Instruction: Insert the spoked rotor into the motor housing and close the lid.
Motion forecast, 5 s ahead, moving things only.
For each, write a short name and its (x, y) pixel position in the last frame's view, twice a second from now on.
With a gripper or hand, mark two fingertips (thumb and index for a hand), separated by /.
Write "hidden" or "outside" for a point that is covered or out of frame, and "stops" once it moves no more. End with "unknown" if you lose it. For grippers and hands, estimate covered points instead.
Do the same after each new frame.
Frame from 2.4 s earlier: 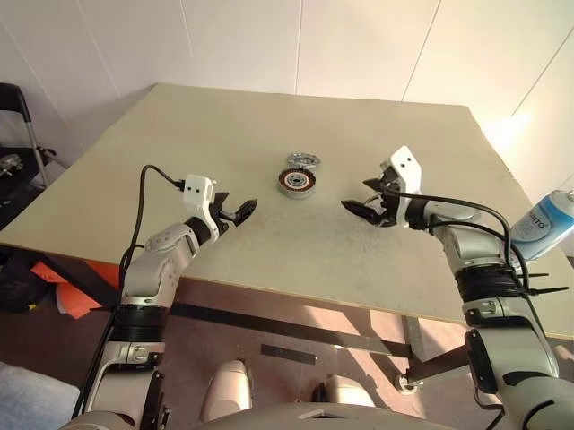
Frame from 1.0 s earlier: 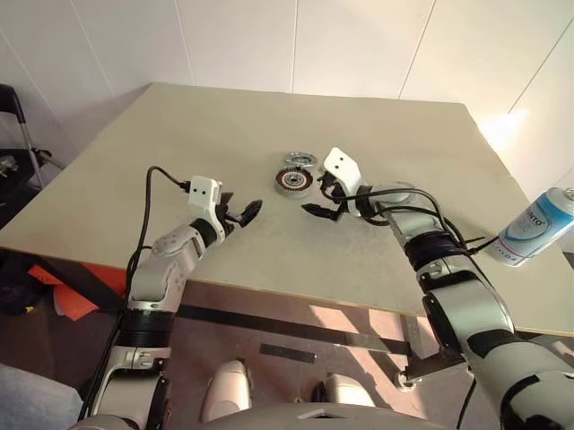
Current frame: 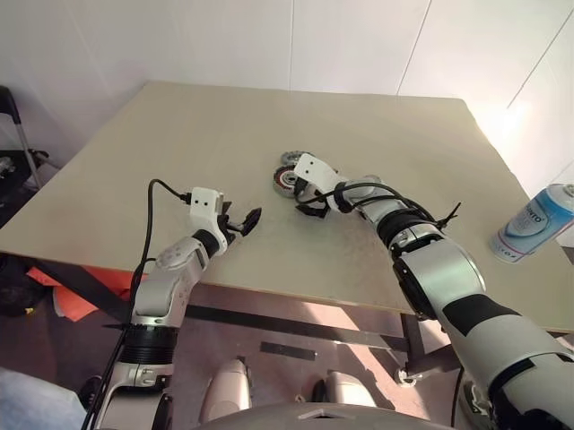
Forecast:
motor housing with copper coils: (290, 181) (289, 181) (290, 181) (295, 182) (298, 182) (303, 176) (309, 189) (318, 205) (319, 218) stops
silver motor lid: (297, 159) (297, 159) (298, 159) (317, 160) (317, 165) hidden (317, 167) (325, 178) (331, 190) stops
left gripper: (231, 202)/(261, 208) (232, 201)/(262, 207) (231, 199)/(261, 206) (230, 199)/(260, 206) (230, 199)/(260, 206) (231, 201)/(260, 207) (234, 202)/(264, 210) (237, 204)/(266, 212) (238, 206)/(266, 214) stops
right gripper: (295, 207)/(303, 176) (283, 207)/(291, 174) (283, 203)/(289, 175) (287, 195)/(291, 178) (289, 191)/(292, 179) (295, 184)/(300, 174) (310, 204)/(317, 192) (320, 217)/(326, 205) (319, 223)/(326, 210) (328, 185)/(336, 174) (389, 178)/(401, 173)
hand on the right: outside outside (523, 185)/(511, 176) (537, 185)/(526, 185) (540, 184)/(526, 186) (530, 195)/(521, 187) (531, 188)/(522, 181) (536, 195)/(526, 186) (534, 197)/(525, 188) (534, 198)/(525, 190) (535, 192)/(525, 184)

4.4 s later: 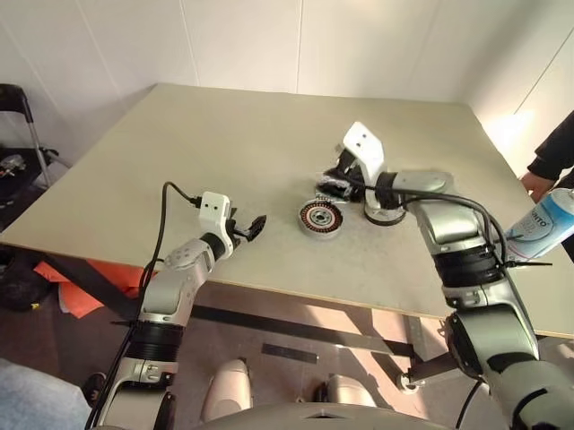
spoked rotor: (384, 208) (384, 208) (384, 208) (383, 209) (351, 204) (289, 203) (268, 216) (259, 219) (254, 222) stops
left gripper: (237, 208)/(266, 215) (239, 208)/(269, 216) (242, 210)/(271, 218) (244, 211)/(273, 220) (245, 213)/(273, 222) (244, 213)/(273, 223) (228, 208)/(256, 217) (213, 202)/(242, 211) (220, 201)/(249, 211) (233, 202)/(262, 212) (234, 203)/(262, 214)
right gripper: (316, 186)/(323, 174) (377, 179)/(388, 173) (399, 191)/(409, 187) (394, 207)/(400, 203) (360, 201)/(364, 196) (297, 197)/(302, 192) (276, 209)/(280, 204) (270, 207)/(277, 201) (307, 197)/(316, 191) (360, 182)/(369, 178) (362, 185)/(369, 181)
hand on the left: outside outside outside outside outside outside outside outside outside (6, 181)/(13, 190) (38, 180)/(47, 194)
hand on the right: (534, 200)/(525, 191) (535, 193)/(525, 185) (535, 194)/(525, 185) (534, 197)/(524, 188) (532, 196)/(523, 187) (531, 195)/(523, 186) (533, 197)/(523, 187) (530, 193)/(521, 183) (525, 189)/(516, 178) stops

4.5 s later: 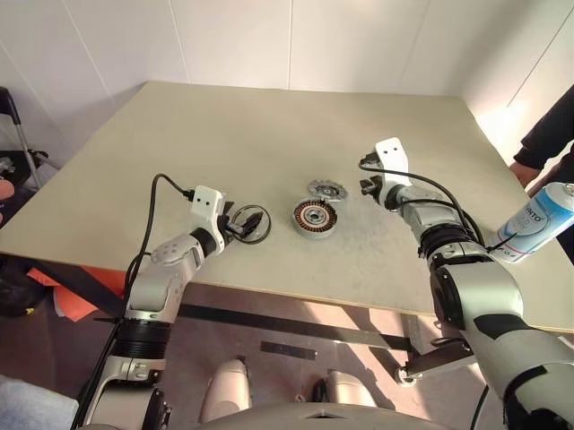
small metal bearing: hidden hidden hidden (376, 188) (376, 188) (376, 188) (374, 190) (365, 194) (329, 201) (311, 209) (317, 214)
right gripper: (360, 182)/(369, 178) (362, 185)/(369, 181) (363, 188)/(370, 185) (365, 191)/(370, 188) (370, 193)/(375, 189) (370, 193)/(375, 189) (370, 194)/(374, 189) (361, 196)/(367, 191) (325, 202)/(330, 198) (308, 210)/(312, 206) (314, 215)/(318, 211)
hand on the left: (6, 181)/(13, 190) (38, 180)/(47, 194) (69, 178)/(81, 198) (99, 176)/(112, 201) (113, 170)/(124, 195) (113, 170)/(124, 195) (110, 169)/(122, 196) (100, 170)/(114, 196) outside outside outside
hand on the right: (523, 187)/(513, 176) (525, 189)/(515, 178) (527, 192)/(517, 181) (535, 195)/(523, 189) (474, 166)/(458, 161) (413, 179)/(399, 177) (405, 178)/(391, 174) (461, 170)/(447, 167) (514, 185)/(502, 185) (545, 196)/(535, 197) (542, 195)/(531, 197)

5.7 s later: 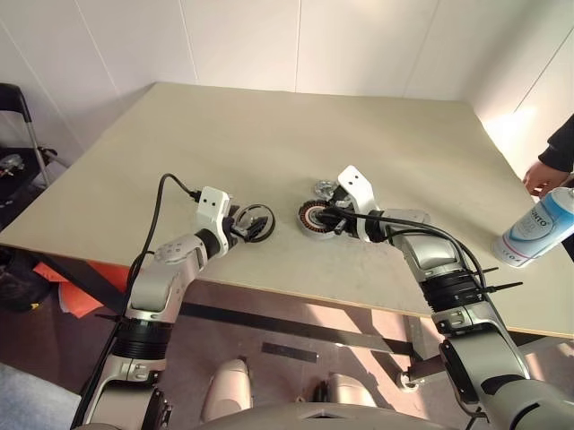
spoked rotor: (255, 223) (255, 223) (255, 223) (255, 223) (256, 223) (258, 224) (263, 222) (267, 221) (268, 217) stops
left gripper: (240, 206)/(268, 217) (239, 206)/(267, 218) (239, 207)/(267, 218) (238, 208)/(267, 218) (238, 213)/(265, 220) (238, 221)/(264, 224) (251, 223)/(271, 219) (262, 224)/(275, 217) (264, 215)/(275, 206) (262, 216)/(271, 208) (258, 214)/(266, 206)
right gripper: (316, 216)/(319, 211) (310, 220)/(325, 201) (320, 205)/(328, 197) (316, 213)/(320, 208) (314, 211)/(319, 206) (315, 202)/(320, 198) (316, 198)/(321, 193) (336, 188)/(341, 185) (351, 185)/(356, 182) (324, 208)/(328, 203) (318, 212)/(323, 208)

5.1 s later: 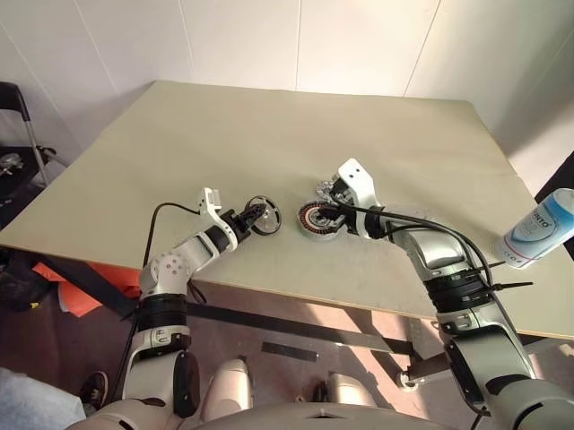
spoked rotor: (263, 215) (261, 214) (261, 214) (264, 214) (276, 205) (314, 193) (319, 205) (325, 216) (323, 215) stops
left gripper: (257, 213)/(265, 205) (256, 212)/(264, 204) (257, 212)/(265, 204) (259, 211)/(268, 203) (270, 203)/(278, 194) (307, 191)/(314, 182) (313, 198)/(322, 187) (320, 205)/(329, 193) (299, 200)/(306, 190) (277, 197)/(284, 189) (266, 201)/(275, 197)
right gripper: (318, 212)/(323, 208) (320, 208)/(325, 204) (315, 215)/(319, 211) (318, 203)/(324, 198) (324, 198)/(329, 193) (351, 159)/(356, 155) (355, 158)/(361, 154) (360, 157)/(365, 153) (344, 168)/(350, 165) (321, 197)/(326, 193) (317, 219)/(321, 211)

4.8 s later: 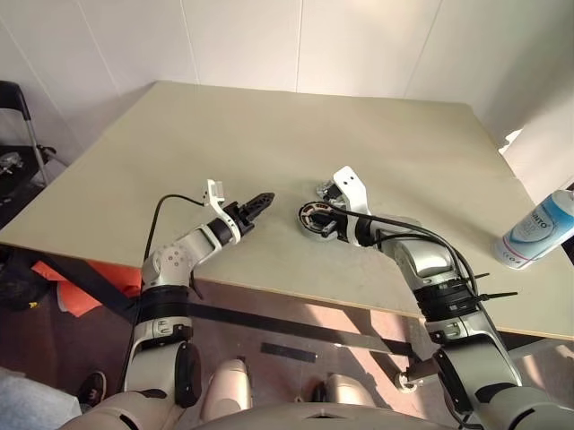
motor housing with copper coils: (320, 220) (320, 220) (320, 220) (319, 219) (321, 216) (317, 209) (308, 207) (301, 210) (295, 217) stops
silver motor lid: (335, 193) (335, 193) (335, 193) (334, 193) (343, 193) hidden (349, 213) (348, 221) (341, 226) stops
spoked rotor: (319, 217) (319, 217) (319, 217) (318, 216) (321, 213) (317, 206) (307, 202) (300, 206) (295, 213) stops
left gripper: (268, 199)/(274, 193) (264, 203)/(275, 205) (264, 201)/(280, 210) (266, 205)/(282, 215) (267, 210)/(283, 219) (267, 215)/(283, 224) (262, 218)/(278, 227) (258, 220)/(274, 228) (257, 217)/(274, 225) (264, 213)/(279, 222) (271, 218)/(285, 228)
right gripper: (309, 218)/(314, 213) (327, 222)/(332, 208) (339, 230)/(345, 202) (334, 232)/(341, 204) (329, 234)/(337, 207) (316, 223)/(328, 202) (299, 216)/(312, 198) (288, 214)/(301, 200) (269, 219)/(281, 212) (319, 220)/(325, 217) (351, 232)/(356, 228)

